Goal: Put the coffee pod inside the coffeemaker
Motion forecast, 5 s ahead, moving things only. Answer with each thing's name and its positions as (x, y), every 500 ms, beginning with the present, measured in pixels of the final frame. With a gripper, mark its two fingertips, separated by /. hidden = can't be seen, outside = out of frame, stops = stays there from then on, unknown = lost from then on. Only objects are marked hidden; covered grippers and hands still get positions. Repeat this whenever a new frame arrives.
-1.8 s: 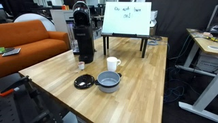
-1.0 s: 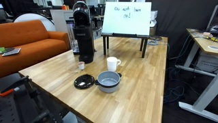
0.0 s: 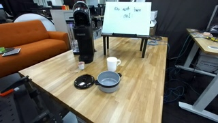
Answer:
robot gripper: outside outside outside outside outside outside outside outside (48, 21)/(66, 28) (54, 28)/(71, 35) (63, 41)/(80, 47)

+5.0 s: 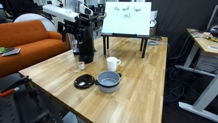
robot gripper: (63, 41)/(80, 47) (67, 43)/(84, 49) (70, 46)/(87, 51) (71, 52)/(86, 57) (70, 52)/(85, 57) (69, 53)/(84, 58) (70, 58)/(83, 64) (74, 62)/(88, 66) stops

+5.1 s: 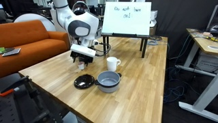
white coffee pod: (81, 66) (81, 66) (81, 65) (87, 62) (90, 59) (92, 57) (93, 55) (96, 54) (97, 53) (97, 51) (96, 45)
robot gripper: (74, 63)/(87, 66) (74, 64)/(85, 68) (76, 65)/(83, 67) (83, 62)/(89, 64) (86, 58)/(93, 61) (87, 55)/(94, 59) (89, 53)/(96, 57) (92, 52)/(98, 56) (94, 50)/(99, 55) (94, 48)/(99, 54) (93, 43)/(98, 48)

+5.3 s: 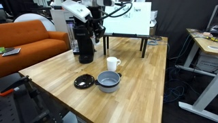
white coffee pod: (95, 40) (91, 31) (89, 26) (88, 24) (86, 23) (85, 23) (86, 23) (84, 23) (81, 24) (80, 25) (81, 28)
robot gripper: (92, 38)/(97, 43) (88, 29)/(94, 33) (86, 24)/(92, 28) (84, 23)/(90, 26) (82, 23)/(89, 25) (82, 22)/(89, 24) (83, 22)/(90, 24) (80, 22)/(87, 24) (77, 23)/(84, 25) (76, 24)/(84, 27) (75, 23)/(88, 27)

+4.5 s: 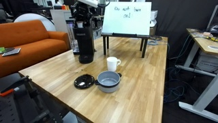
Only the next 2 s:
robot gripper: (76, 24)/(84, 27) (75, 23)/(88, 27) (72, 22)/(88, 27) (66, 23)/(82, 27) (63, 23)/(78, 28)

